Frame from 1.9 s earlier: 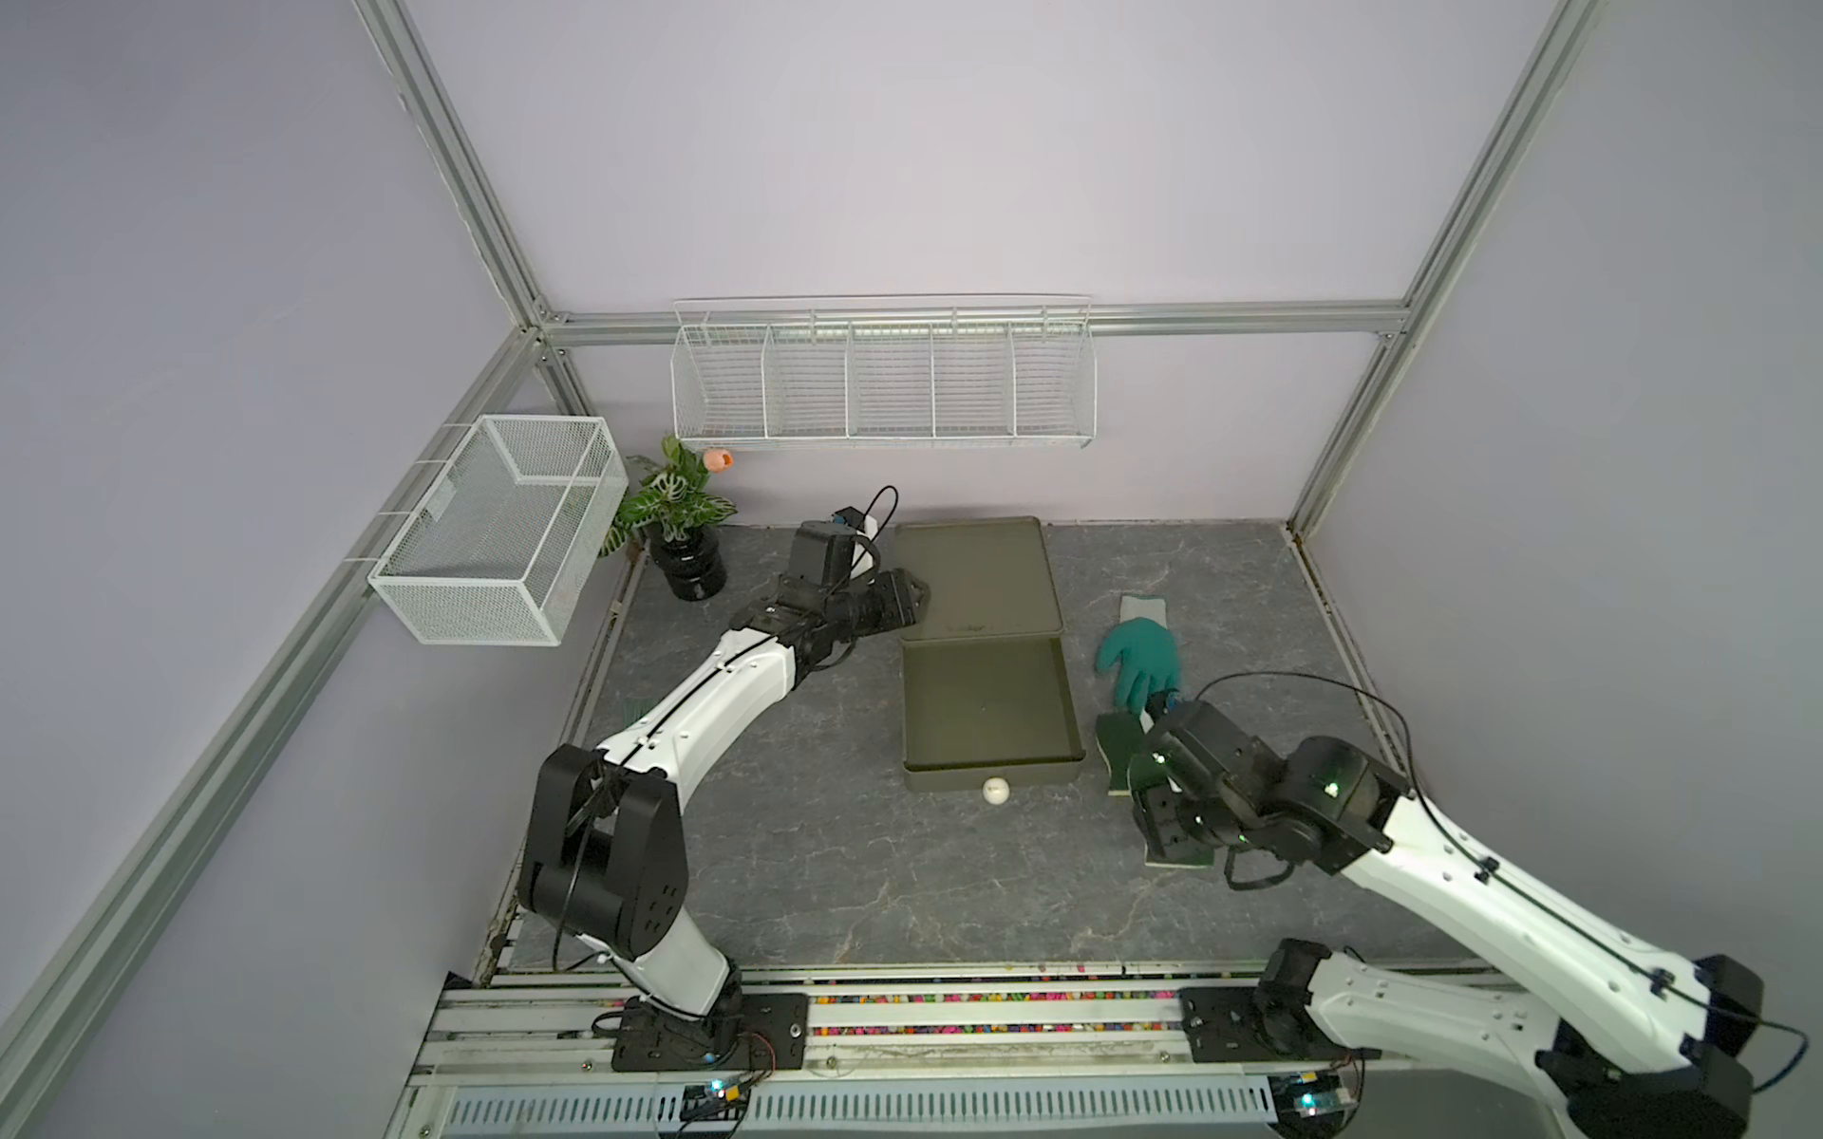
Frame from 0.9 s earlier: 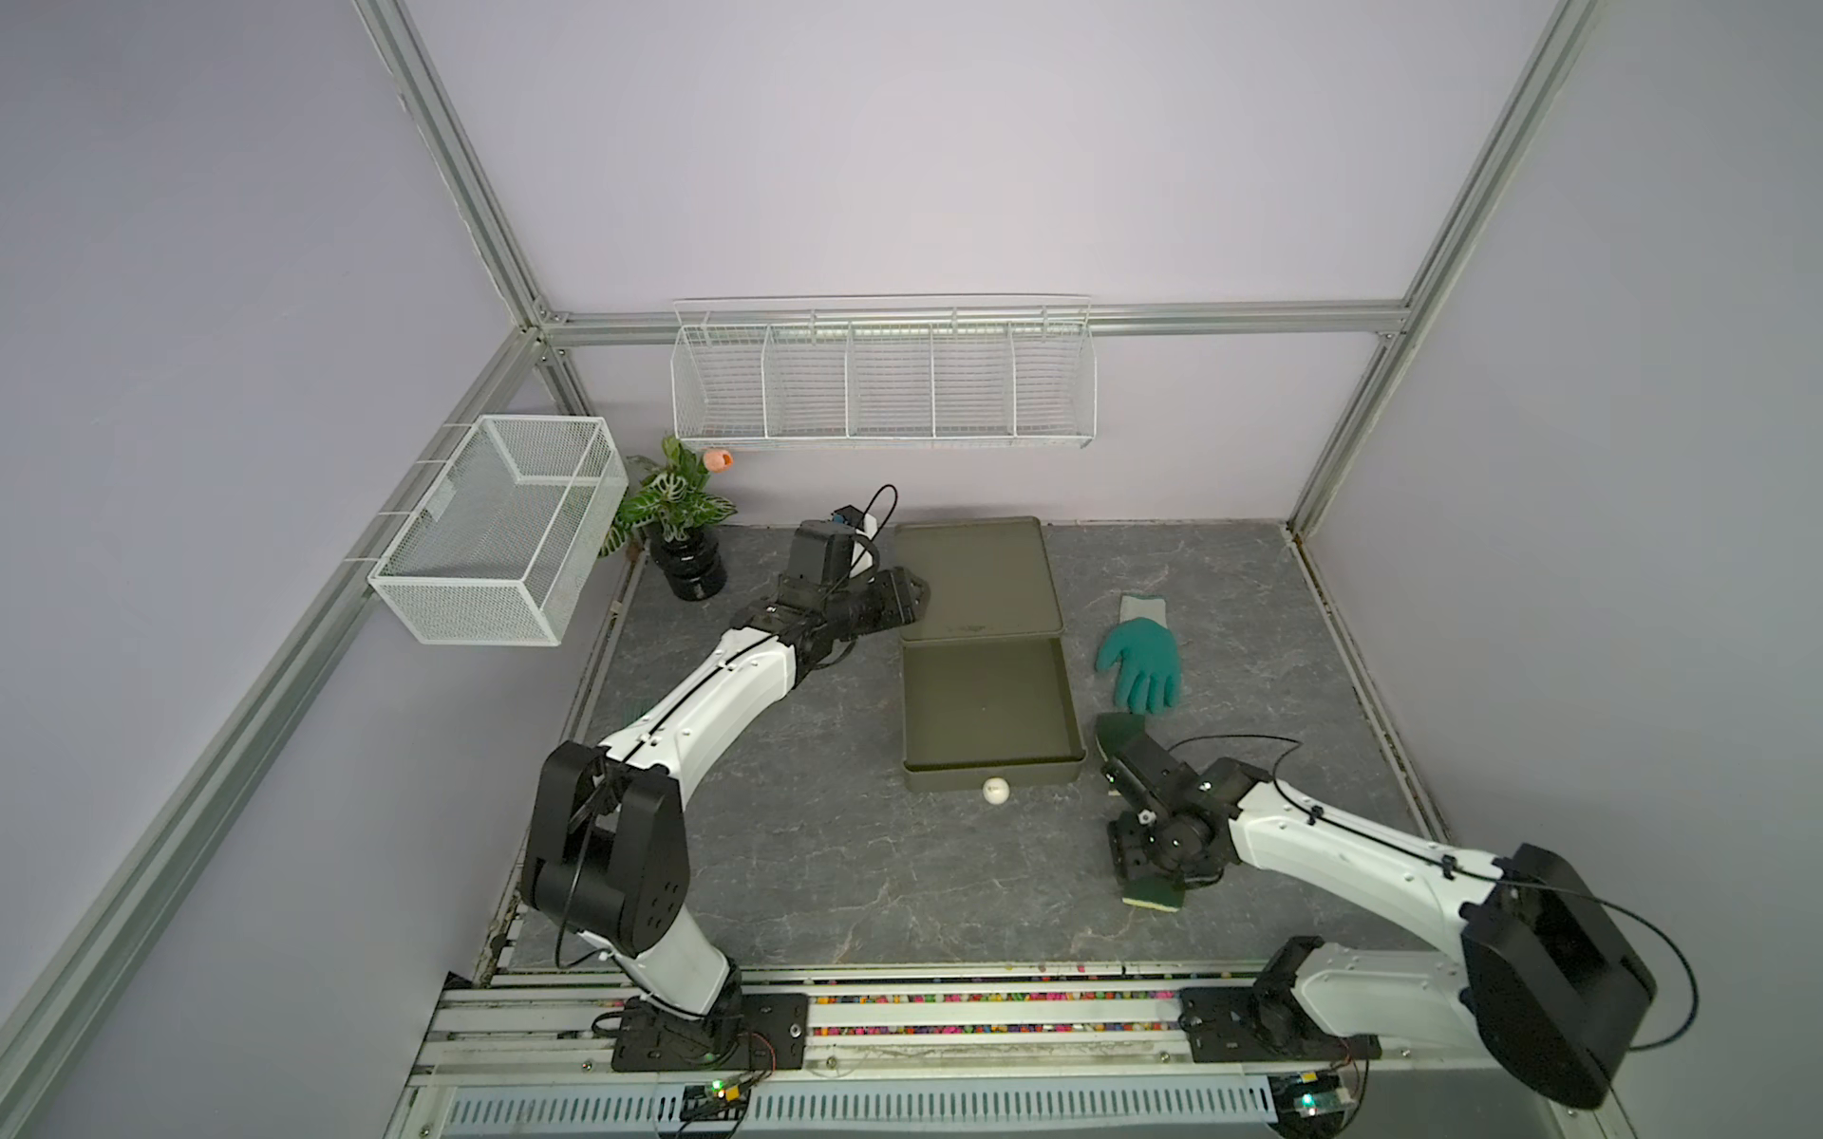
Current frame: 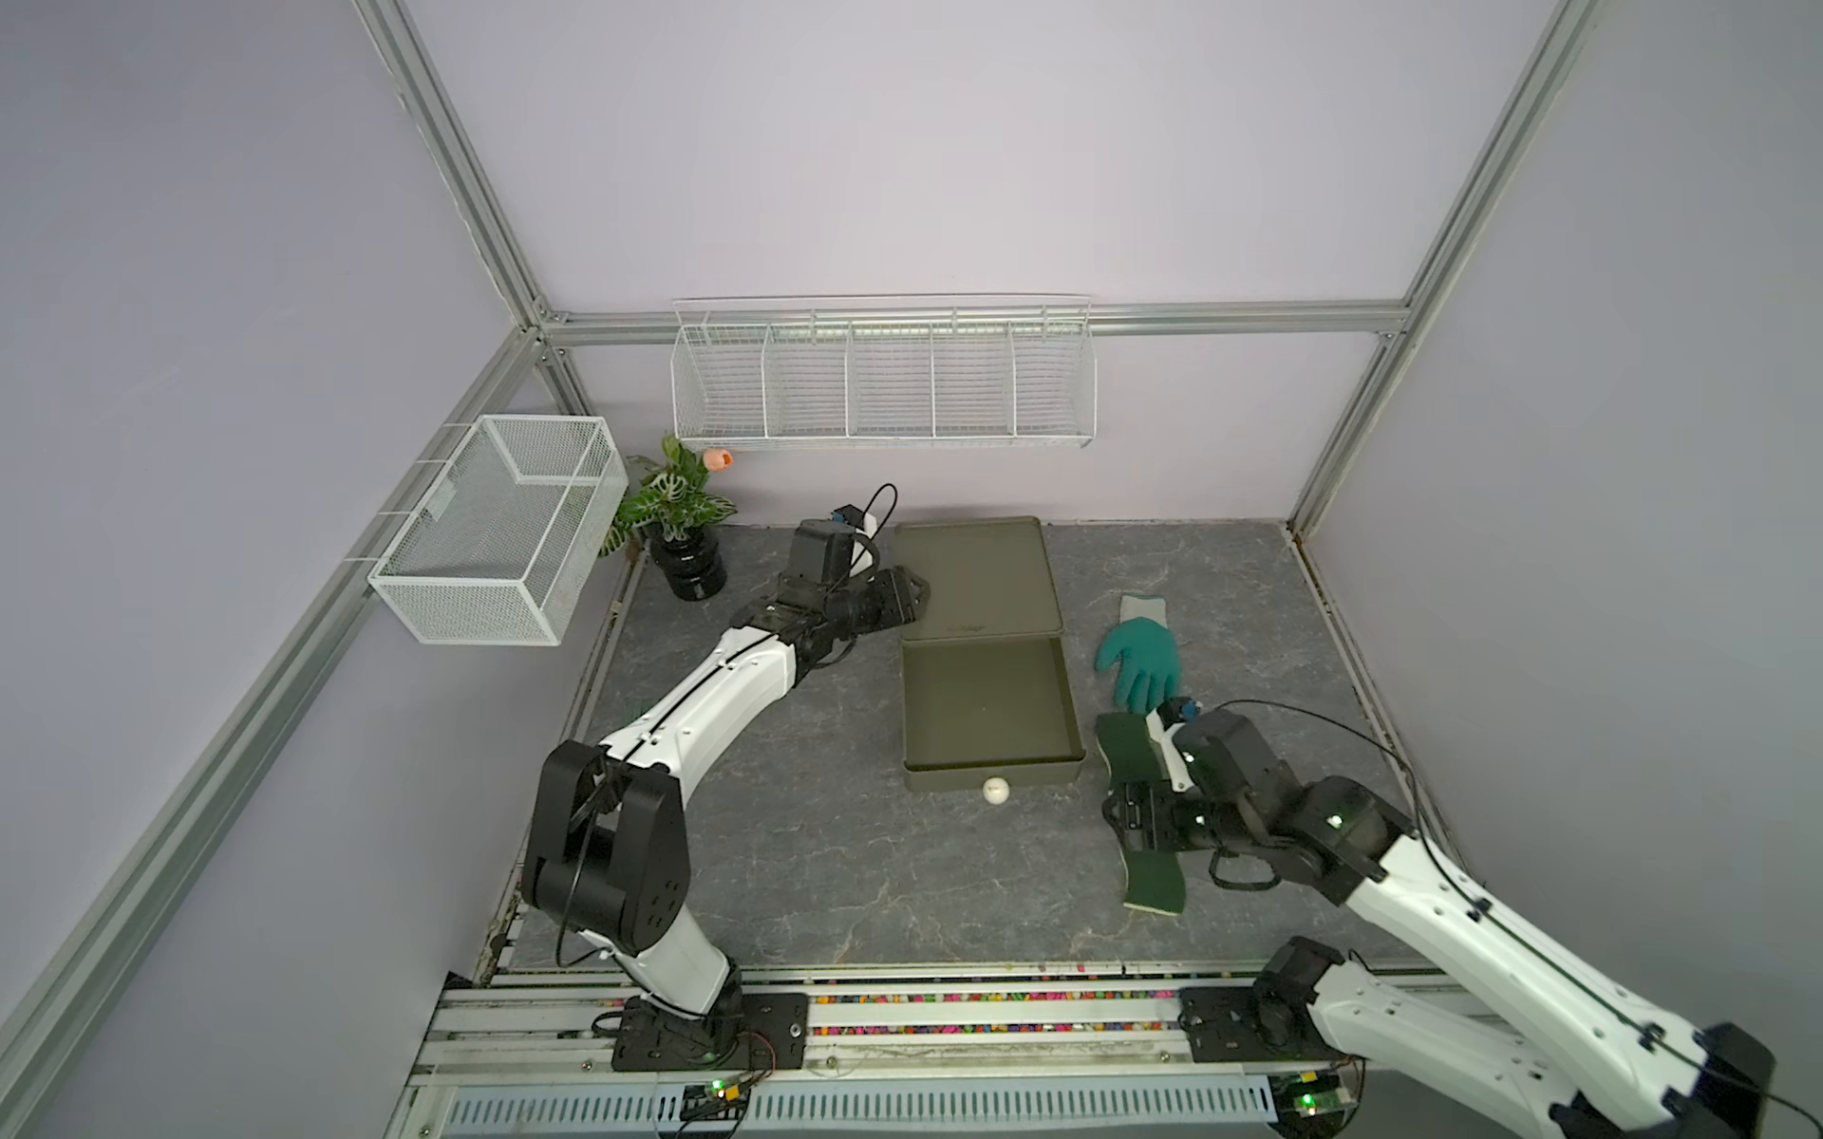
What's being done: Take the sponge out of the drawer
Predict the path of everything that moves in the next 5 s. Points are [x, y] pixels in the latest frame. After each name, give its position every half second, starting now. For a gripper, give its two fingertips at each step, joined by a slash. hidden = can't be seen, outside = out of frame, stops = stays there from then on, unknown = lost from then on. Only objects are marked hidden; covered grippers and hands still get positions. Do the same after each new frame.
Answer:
olive green drawer: [991, 709] [991, 709] [991, 709] [991, 709] [991, 709] [991, 707] [990, 698] [988, 682] [984, 658] [981, 640] [980, 629]
robot's right gripper: [1104, 811]/[1167, 806] [1057, 793]/[1110, 779] [1009, 800]/[1042, 791] [978, 800]/[1018, 793] [974, 794]/[998, 792] [976, 791]/[1000, 788] [977, 784]/[1001, 782] [973, 754]/[997, 753] [965, 715]/[989, 715] [960, 678]/[983, 678] [961, 671]/[984, 671]

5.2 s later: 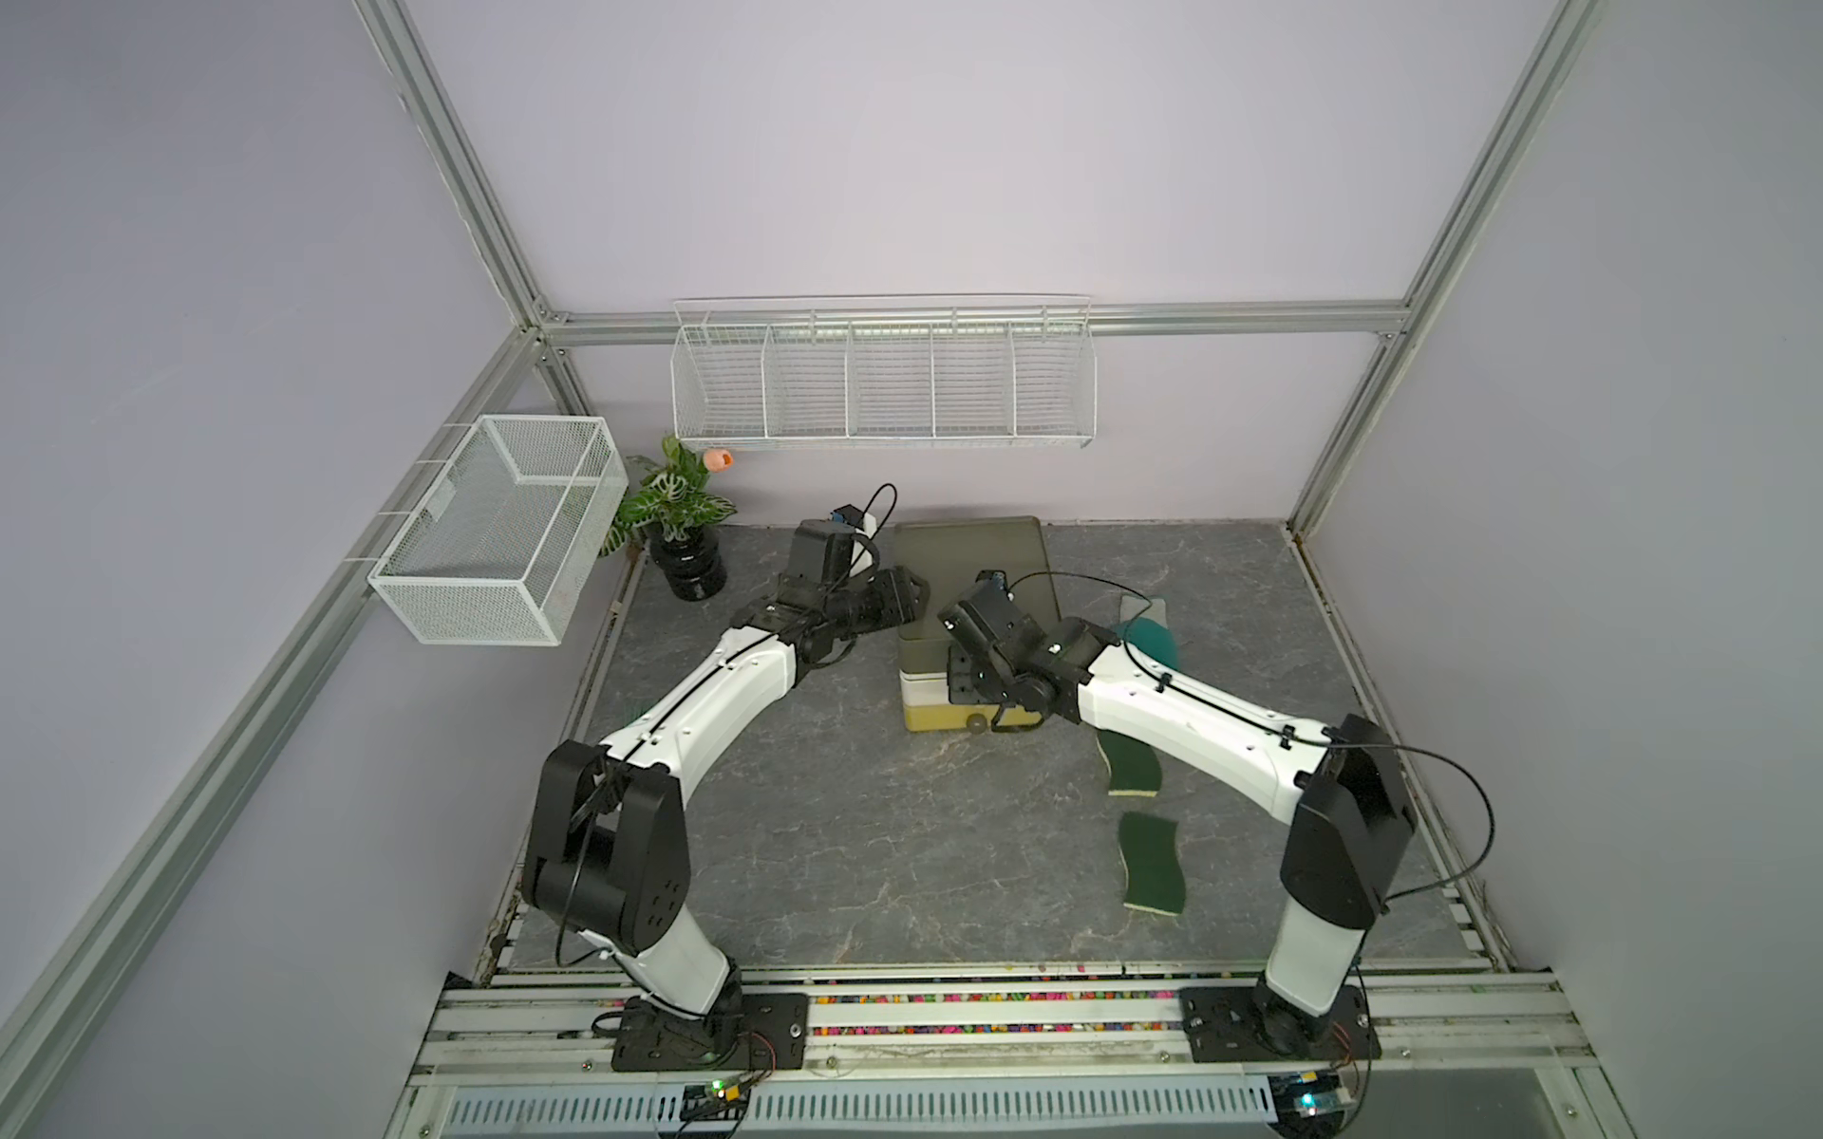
white drawer: [977, 658] [977, 658] [977, 658] [977, 658] [977, 658] [977, 658] [977, 658] [977, 658] [977, 661] [982, 686] [987, 718]
robot's right gripper: [954, 672]/[986, 671] [939, 681]/[985, 678] [943, 692]/[997, 688] [939, 670]/[993, 666] [945, 680]/[1010, 675] [962, 709]/[1025, 703] [955, 699]/[1013, 693] [957, 693]/[1002, 689] [967, 695]/[988, 693] [974, 729]/[995, 726] [986, 778]/[1008, 774]

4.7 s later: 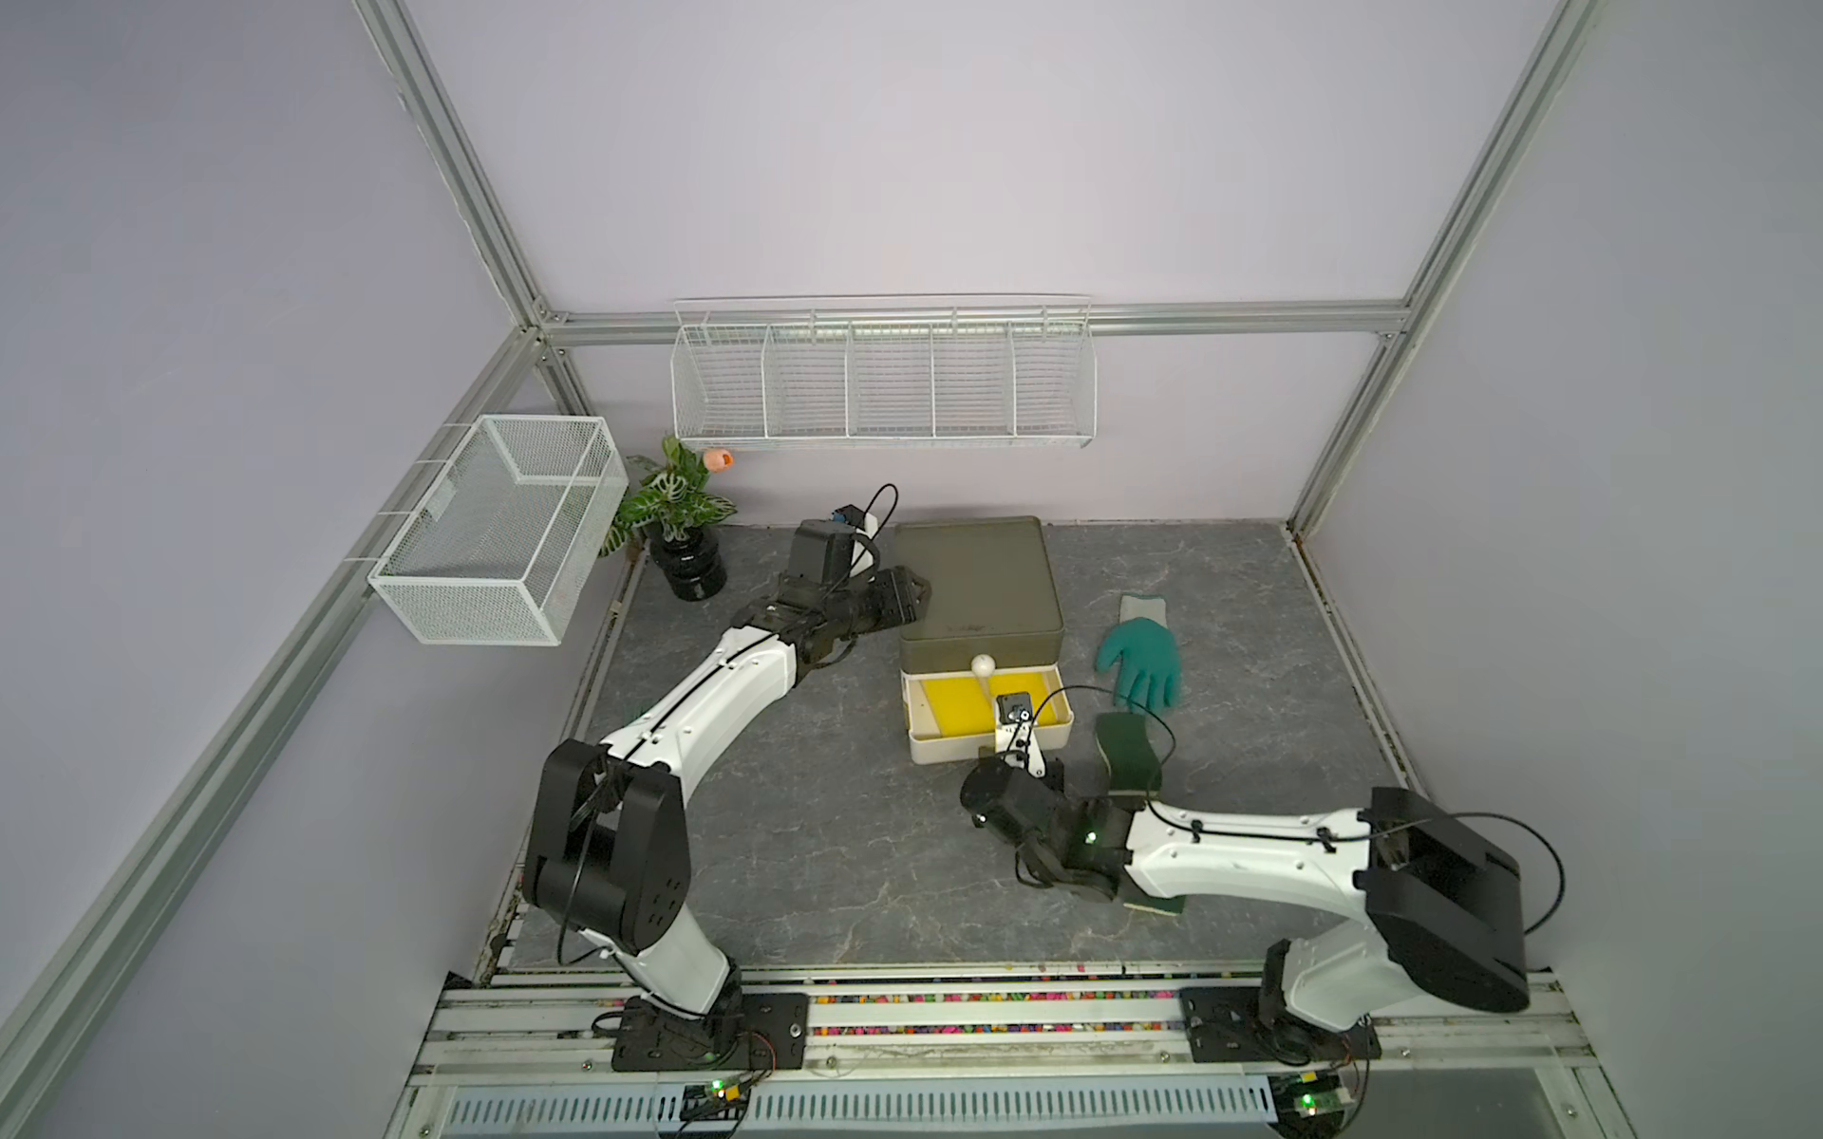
robot's right gripper: [981, 753]/[1002, 749] [985, 790]/[1007, 786] [984, 799]/[1008, 796] [969, 812]/[1018, 804] [947, 825]/[1017, 802] [936, 768]/[1011, 737] [920, 769]/[984, 739] [931, 755]/[994, 728] stops

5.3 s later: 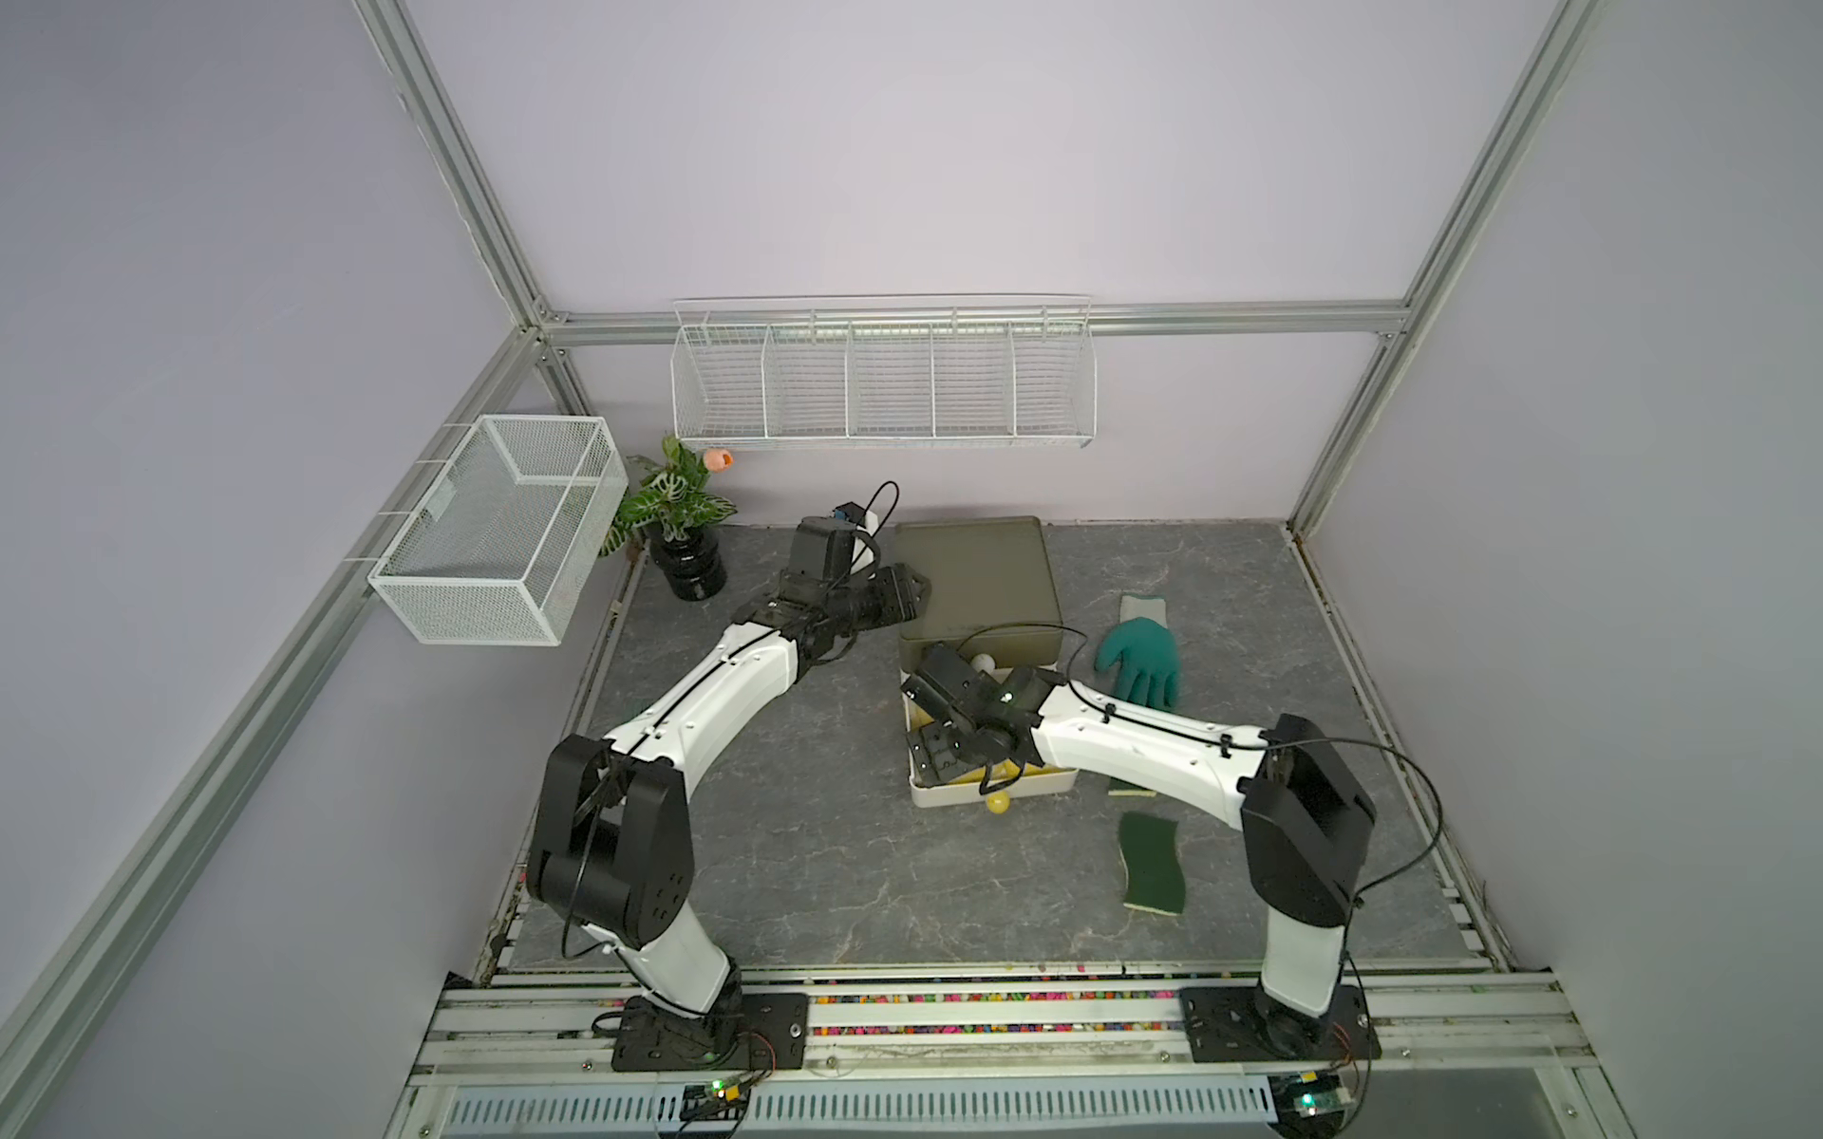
yellow sponge: [957, 735] [954, 735] [956, 727] [959, 717] [967, 707] [996, 705] [1085, 700] [1156, 711] [1196, 729] [1200, 739] [1202, 746]
robot's right gripper: [925, 756]/[984, 731] [925, 757]/[984, 732] [931, 752]/[980, 732] [937, 720]/[988, 702] [940, 726]/[990, 707] [969, 716]/[1021, 697] [1060, 711]/[1112, 699] [1134, 716]/[1187, 715] [1165, 727]/[1218, 733] [1175, 741]/[1230, 749] [1168, 733]/[1236, 744]

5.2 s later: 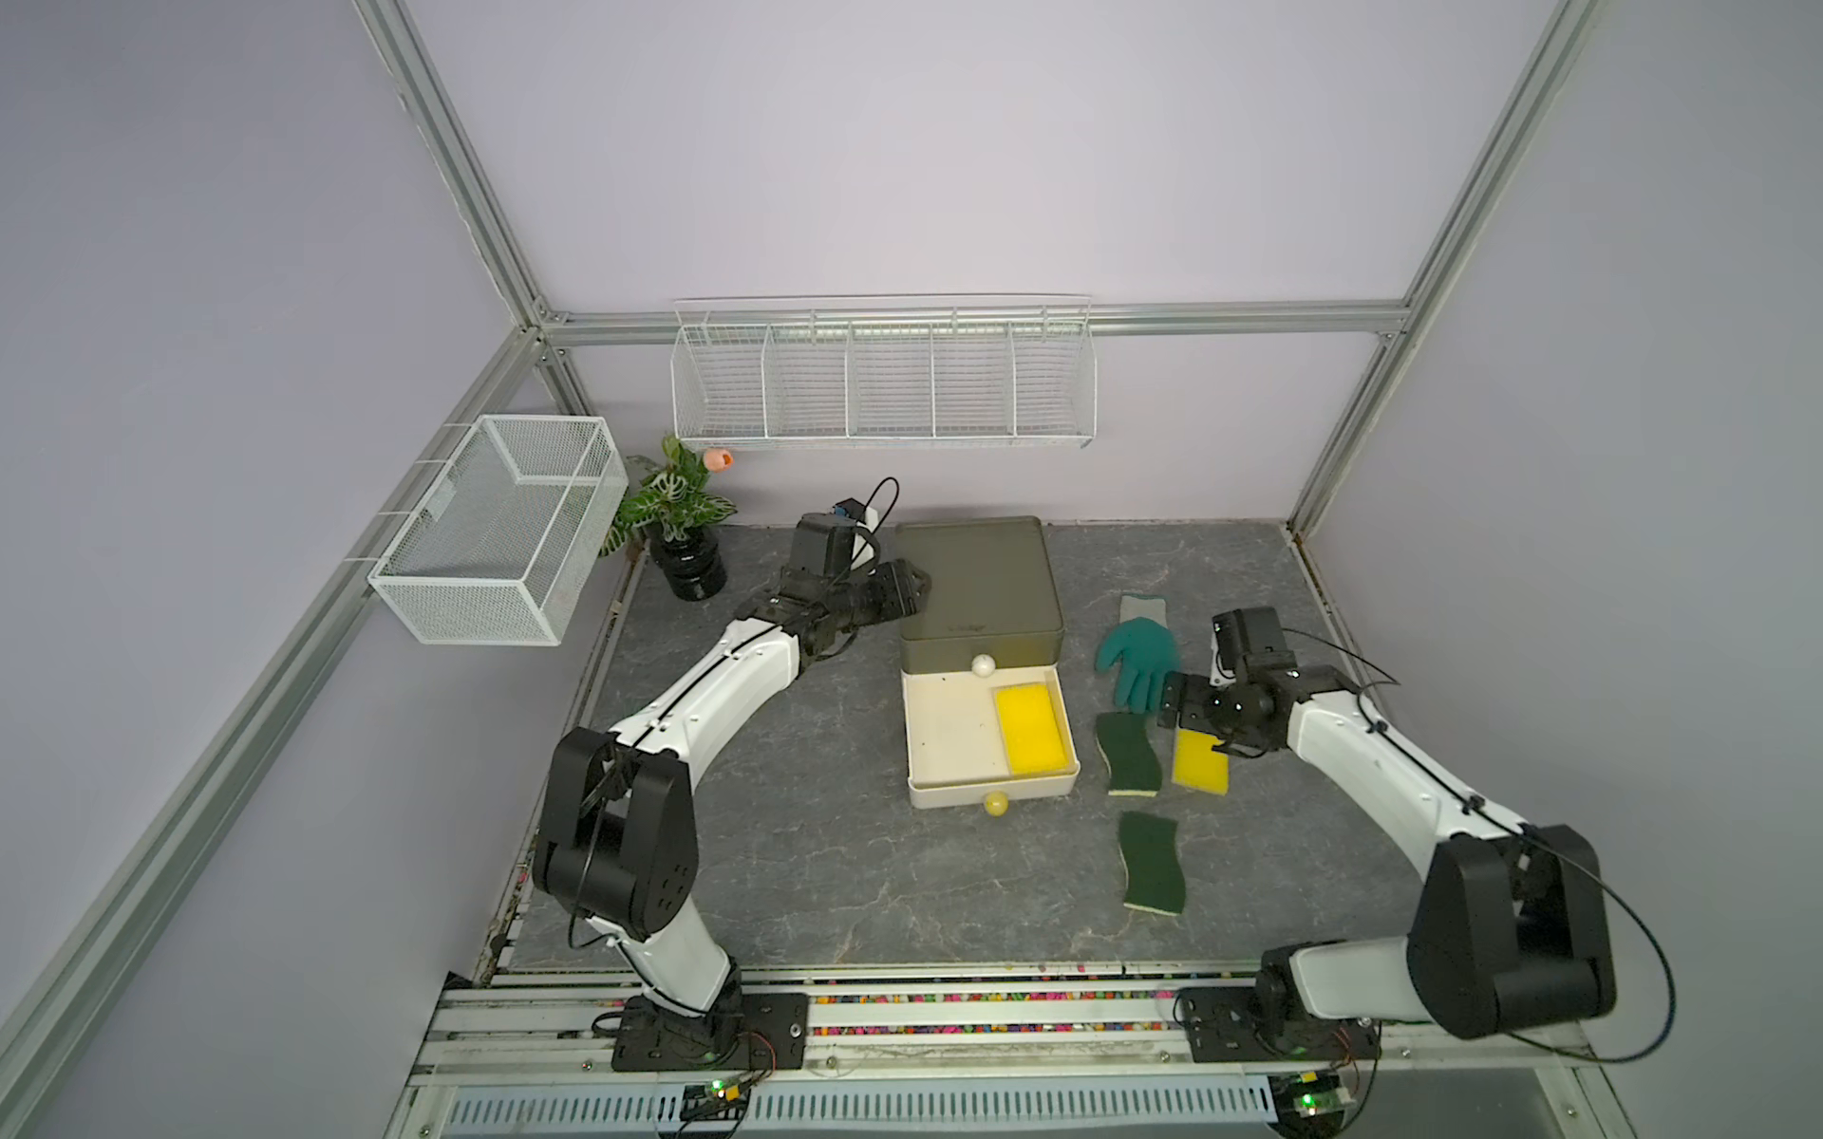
robot's right gripper: [1163, 707]/[1233, 723] [1090, 677]/[1157, 679] [1007, 713]/[1072, 696] [986, 732]/[1051, 711] [988, 743]/[1051, 724] [972, 745]/[1037, 731] [952, 747]/[1015, 735] [938, 744]/[998, 738] [959, 713]/[1023, 710] [978, 711]/[1043, 723] [974, 733]/[1039, 745]

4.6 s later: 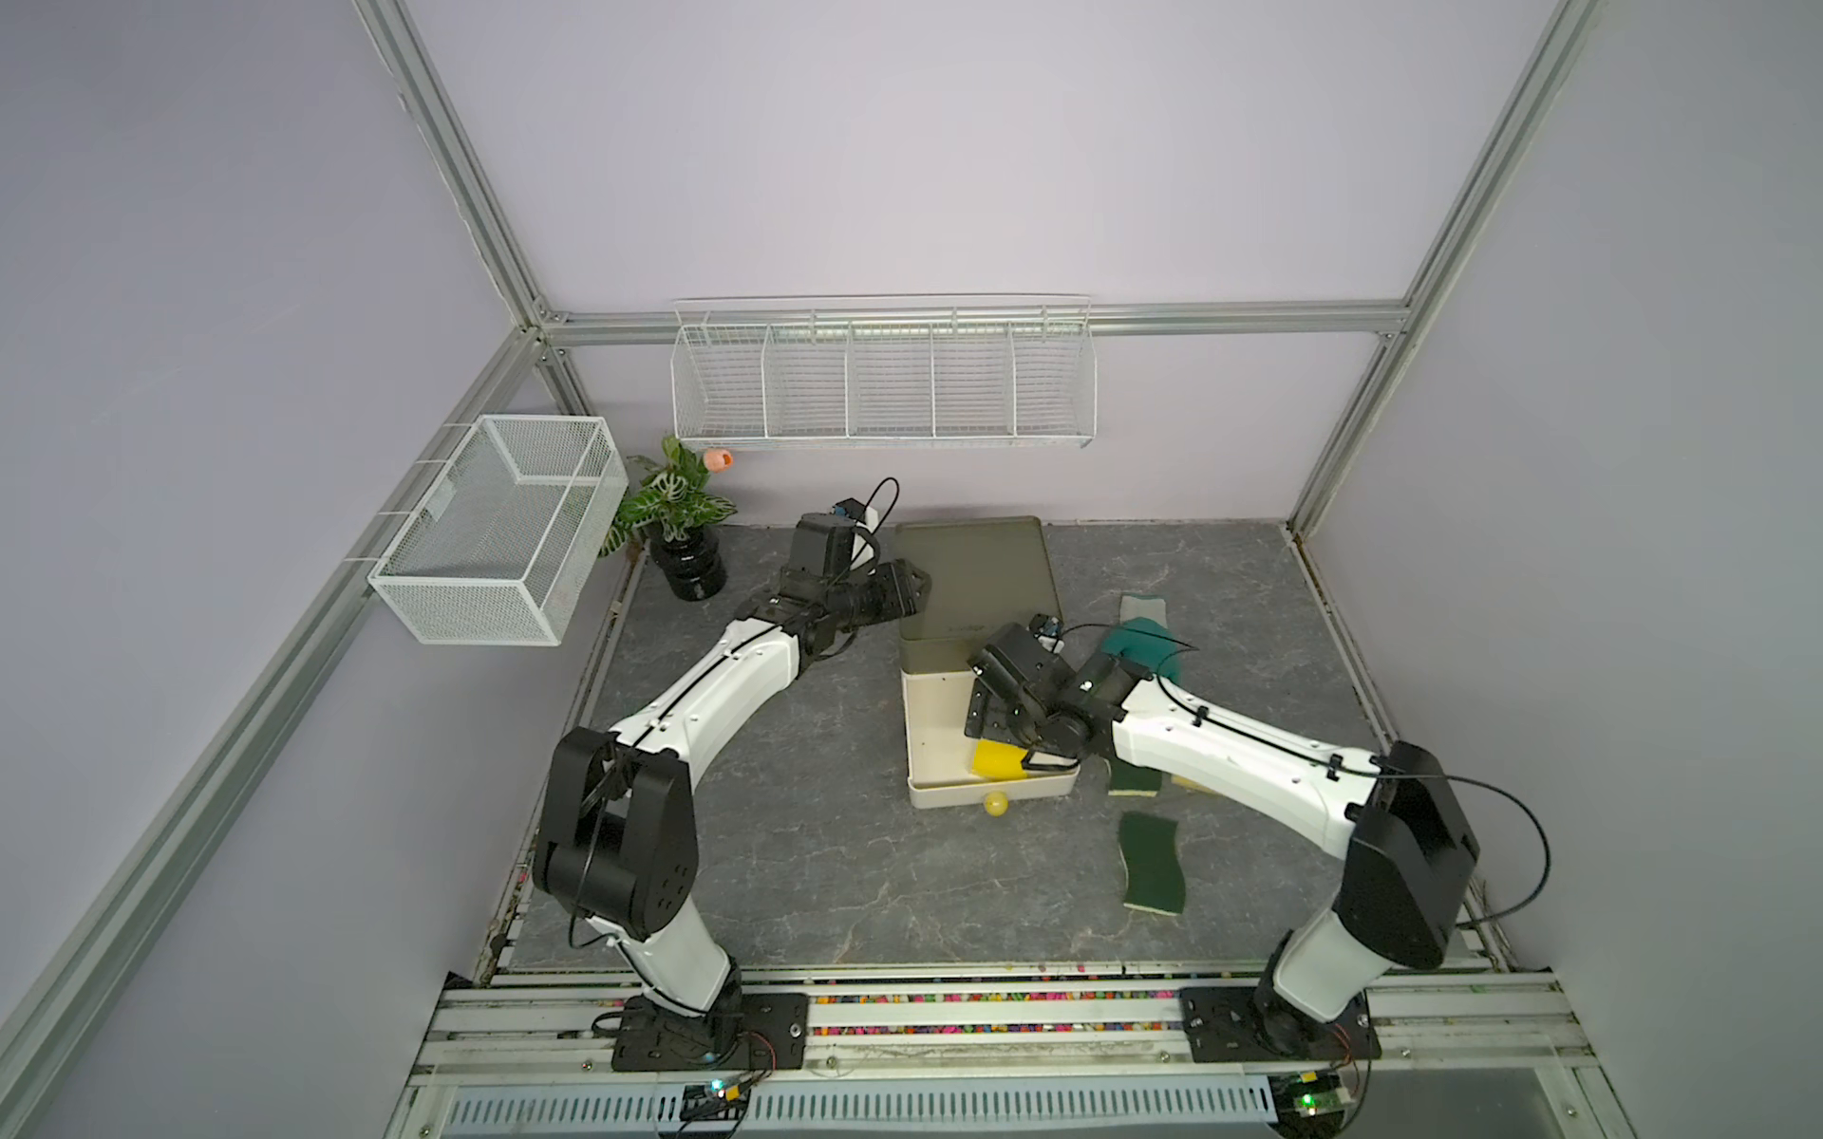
yellow sponge: [1003, 735] [1003, 735] [1003, 735] [1003, 733] [1003, 723] [1011, 713] [1045, 720] [1115, 742] [1178, 809] [1211, 846] [1219, 851]
robot's right gripper: [977, 711]/[1042, 725] [973, 733]/[1037, 745] [970, 737]/[1034, 747] [978, 738]/[1025, 746] [973, 718]/[1018, 724] [975, 705]/[1021, 710] [1010, 724]/[1057, 728] [1099, 744]/[1147, 748] [1165, 815]/[1214, 825] [1182, 840]/[1235, 855] [1194, 839]/[1254, 860]

